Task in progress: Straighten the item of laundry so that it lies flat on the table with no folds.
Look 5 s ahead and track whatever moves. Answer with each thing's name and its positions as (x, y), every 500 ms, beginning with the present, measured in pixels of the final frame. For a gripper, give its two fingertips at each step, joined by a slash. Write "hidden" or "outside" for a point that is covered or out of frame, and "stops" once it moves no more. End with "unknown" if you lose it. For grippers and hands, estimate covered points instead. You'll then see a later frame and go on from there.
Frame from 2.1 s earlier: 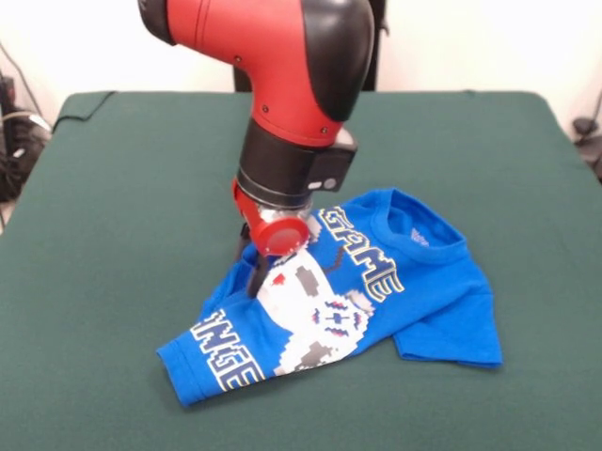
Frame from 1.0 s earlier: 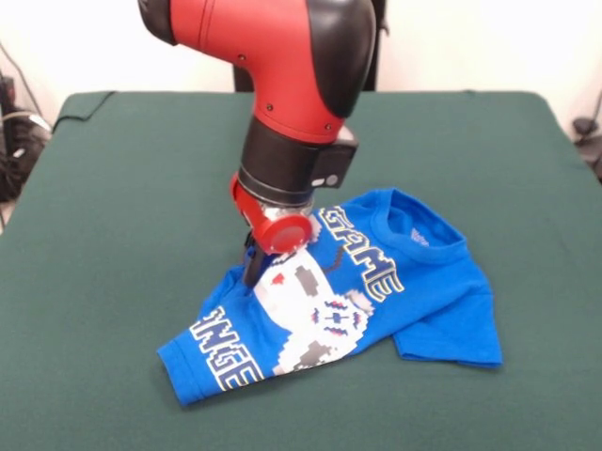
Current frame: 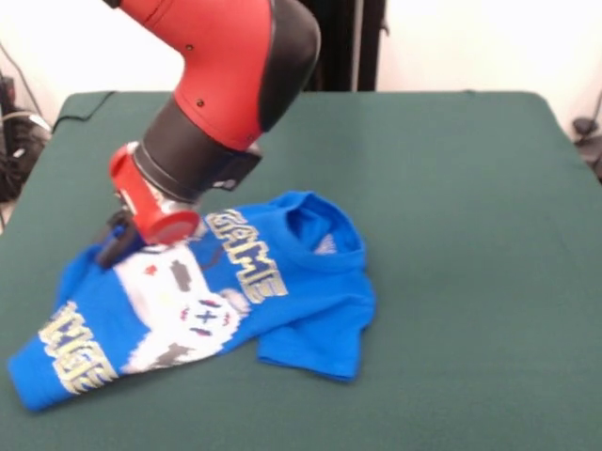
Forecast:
blue printed T-shirt: (199, 294) (177, 295) (152, 293) (163, 296) (194, 303) stops
gripper: (98, 256)/(98, 256) (108, 280)/(108, 280) (42, 274)/(42, 274) (120, 278)/(120, 278) (150, 301)/(137, 273) (140, 298)/(127, 271) (115, 288)/(103, 260) (64, 261)/(52, 231) (35, 281)/(29, 252) (39, 294)/(36, 267) (92, 301)/(85, 272)

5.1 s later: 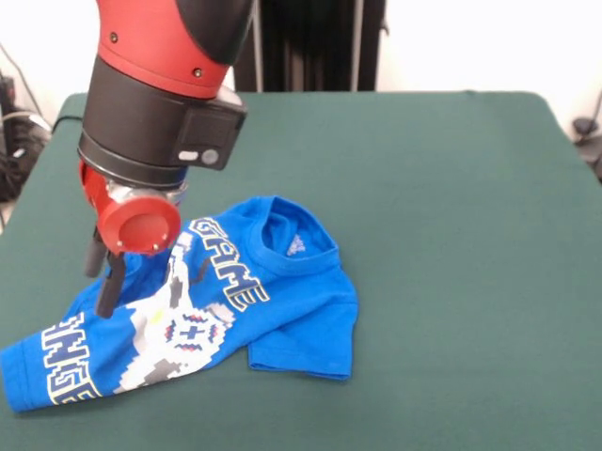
gripper: (98, 308)/(90, 278) (110, 362)/(100, 328) (152, 414)/(139, 378) (162, 407)/(149, 372) (153, 407)/(144, 373) (155, 415)/(146, 383) (157, 403)/(148, 371) (156, 396)/(147, 365) (153, 393)/(143, 361) (175, 392)/(162, 360) (180, 420)/(166, 383)

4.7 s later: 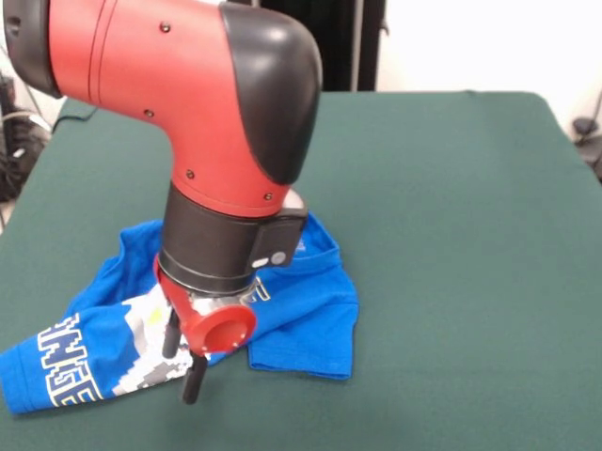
gripper: (182, 395)/(169, 361) (171, 442)/(157, 403) outside/(150, 428) outside/(147, 436) outside/(122, 429) (120, 427)/(113, 393) (110, 404)/(104, 370) (86, 384)/(81, 350) (63, 395)/(58, 362) (93, 416)/(85, 383) outside/(105, 422)

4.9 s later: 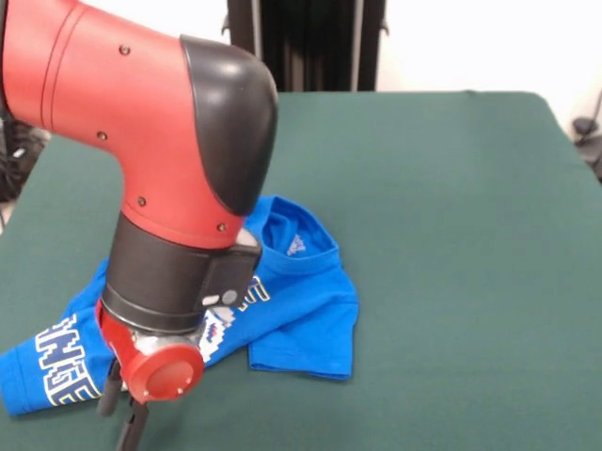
gripper: outside/(104, 417) outside/(111, 443) outside/(108, 443) outside/(111, 420) (120, 419)/(109, 387) (62, 398)/(56, 366) (33, 392)/(32, 360) (37, 393)/(36, 362) (52, 360)/(51, 329) (49, 317)/(47, 285) (38, 313)/(34, 282)

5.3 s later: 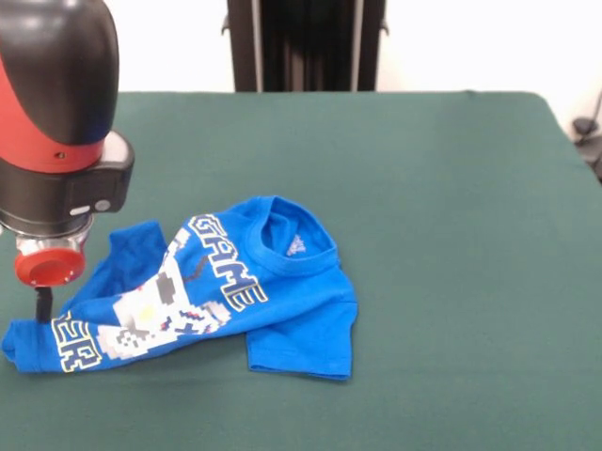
gripper: (39, 314)/(35, 283) (37, 312)/(33, 281) (35, 314)/(29, 283) (17, 304)/(12, 273) (7, 303)/(4, 271) (56, 340)/(49, 306) (114, 407)/(103, 372) (146, 449)/(119, 421) outside/(131, 447) outside/(135, 443) (164, 423)/(133, 403)

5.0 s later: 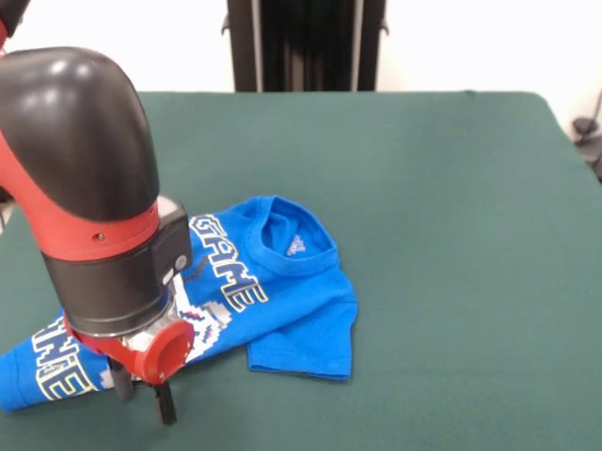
blue printed T-shirt: (187, 302) (186, 296) (184, 294) (186, 288) (213, 264) (217, 249) (217, 239) (229, 222) (226, 209) (228, 222) (228, 222)
gripper: (163, 422)/(133, 402) (151, 389)/(122, 369) (147, 389)/(118, 369) (149, 374)/(124, 353) (183, 276)/(159, 257) (175, 249)/(152, 231) (179, 238)/(155, 219) (196, 148)/(169, 130) (178, 119)/(149, 101) (157, 172)/(131, 153) (37, 302)/(13, 278)

